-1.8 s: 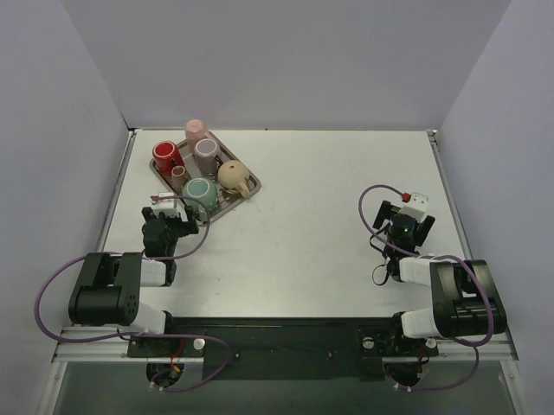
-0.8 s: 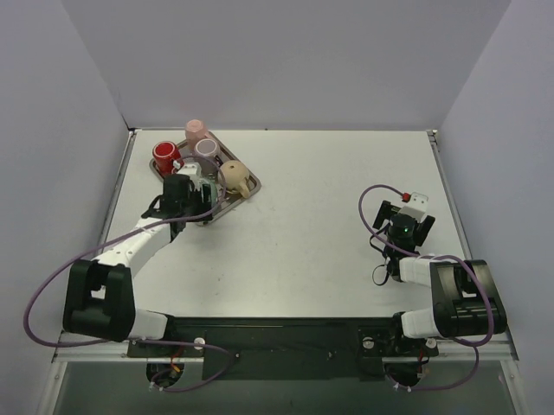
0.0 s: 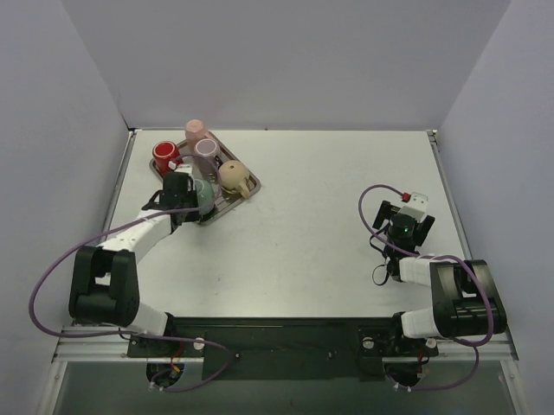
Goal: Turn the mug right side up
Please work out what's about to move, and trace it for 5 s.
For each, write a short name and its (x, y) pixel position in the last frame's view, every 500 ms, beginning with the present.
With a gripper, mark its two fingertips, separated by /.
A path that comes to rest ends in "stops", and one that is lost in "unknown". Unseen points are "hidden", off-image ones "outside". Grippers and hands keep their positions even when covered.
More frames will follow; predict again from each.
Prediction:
green mug: (200, 195) (228, 180) (250, 173) (313, 193) (366, 214) (373, 221) stops
round tan mug: (234, 176) (234, 176) (234, 176) (234, 176) (234, 176) (234, 176) (233, 177) (229, 177) (236, 174) (260, 167) (286, 176)
robot's left gripper: (192, 213)/(197, 212) (211, 189)/(216, 189) (235, 193)/(239, 192) (219, 191)/(236, 190) (206, 187)/(233, 188) (219, 180)/(245, 179) (226, 180)/(249, 180) (209, 193)/(224, 193) (215, 198)/(220, 198) (242, 183)/(247, 184) (264, 203)/(266, 204)
robot's right gripper: (386, 214)/(414, 224) (314, 188)/(339, 187) (248, 179)/(256, 178) (263, 186)/(263, 186) (354, 216)/(355, 217) (351, 221)/(365, 224) (354, 218)/(373, 222) (347, 219)/(366, 220) (351, 219)/(371, 220) (295, 208)/(315, 201) (264, 187)/(272, 182)

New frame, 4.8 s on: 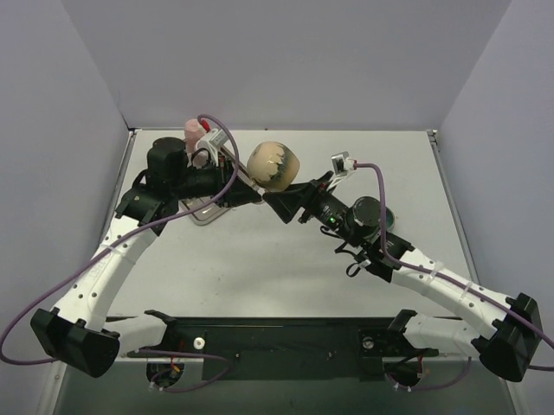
round tan mug: (273, 166) (304, 190) (327, 213) (332, 228) stops
small brown striped mug: hidden hidden hidden hidden hidden hidden (232, 173) (263, 178) (280, 179) (307, 227) (328, 266)
robot's left gripper: (258, 193)/(261, 195) (254, 202)/(268, 210) (175, 185)/(201, 185) (163, 186)/(187, 188) (173, 190)/(181, 191) (186, 193)/(187, 193) (234, 183)/(234, 183) (256, 200)/(256, 200) (216, 191)/(237, 198) (158, 202)/(186, 202) (155, 183)/(180, 181)
robot's right gripper: (265, 194)/(278, 188) (271, 189)/(272, 189) (310, 230)/(311, 230) (307, 231)/(321, 230) (309, 216)/(328, 214) (311, 215)/(334, 210) (256, 212)/(277, 202) (254, 187)/(260, 185) (271, 185)/(272, 185) (290, 246)/(290, 246) (318, 279)/(319, 279)

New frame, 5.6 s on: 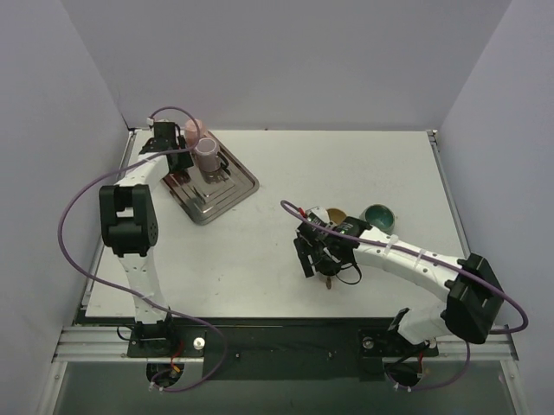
red mug: hidden hidden hidden hidden hidden hidden (190, 163) (236, 159) (268, 168) (306, 207) (372, 274)
robot's left gripper: (163, 172)/(185, 165) (167, 166)/(181, 161) (154, 178)/(170, 173) (157, 165)/(178, 159) (167, 165)/(176, 162) (168, 173)/(172, 172) (171, 175)/(175, 174) (232, 177)/(235, 178) (254, 191)/(256, 194) (222, 187)/(247, 200) (191, 174)/(219, 180)
robot's right gripper: (310, 272)/(331, 265) (318, 265)/(340, 257) (317, 266)/(339, 258) (319, 266)/(340, 257) (320, 265)/(342, 256) (324, 263)/(347, 254) (318, 247)/(343, 239) (258, 197)/(279, 188) (259, 178)/(270, 174) (295, 193)/(296, 193) (360, 278)/(361, 278)

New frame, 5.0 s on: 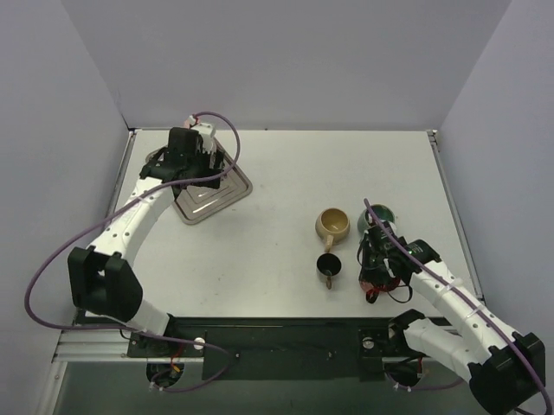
lilac mug with black handle: hidden hidden hidden hidden hidden (244, 152) (279, 172) (291, 177) (293, 209) (292, 224) (295, 225)
robot's left gripper: (190, 174)/(218, 179) (197, 171)/(223, 165) (200, 161)/(223, 153) (191, 176)/(205, 172) (196, 181)/(200, 180) (243, 175)/(247, 177) (265, 201)/(267, 203) (271, 202)/(274, 206) (207, 185)/(229, 188) (190, 175)/(216, 173) (197, 146)/(221, 138)
robot's right gripper: (360, 279)/(361, 279) (351, 275)/(365, 278) (357, 261)/(374, 264) (353, 264)/(370, 266) (355, 263)/(372, 264) (317, 218)/(338, 214) (261, 201)/(272, 192) (273, 194)/(276, 192) (277, 199)/(277, 199) (276, 227)/(276, 227) (276, 226)/(289, 222)

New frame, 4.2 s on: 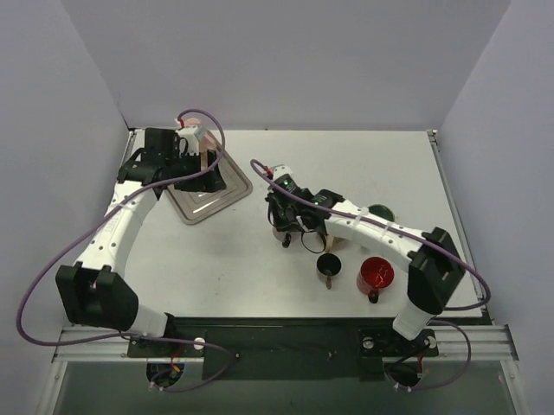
pink mug: (195, 134) (194, 134) (194, 134) (195, 138) (197, 150) (219, 151) (250, 163) (282, 175) (286, 244) (289, 268) (290, 267)
robot's left gripper: (201, 185)/(226, 186) (186, 155)/(212, 150) (196, 150)/(218, 142) (197, 152)/(203, 150) (187, 171)/(192, 170) (218, 160)/(223, 161) (256, 193)/(259, 194) (262, 207)/(272, 212) (160, 203)/(188, 204) (148, 223)/(177, 220) (148, 219)/(176, 217)
robot's right gripper: (275, 222)/(275, 222) (278, 226)/(284, 224) (273, 228)/(286, 223) (273, 227)/(286, 221) (282, 230)/(297, 222) (269, 219)/(294, 210) (263, 194)/(279, 186) (273, 188)/(273, 188) (266, 245)/(267, 245) (280, 278)/(281, 277) (275, 267)/(298, 255)

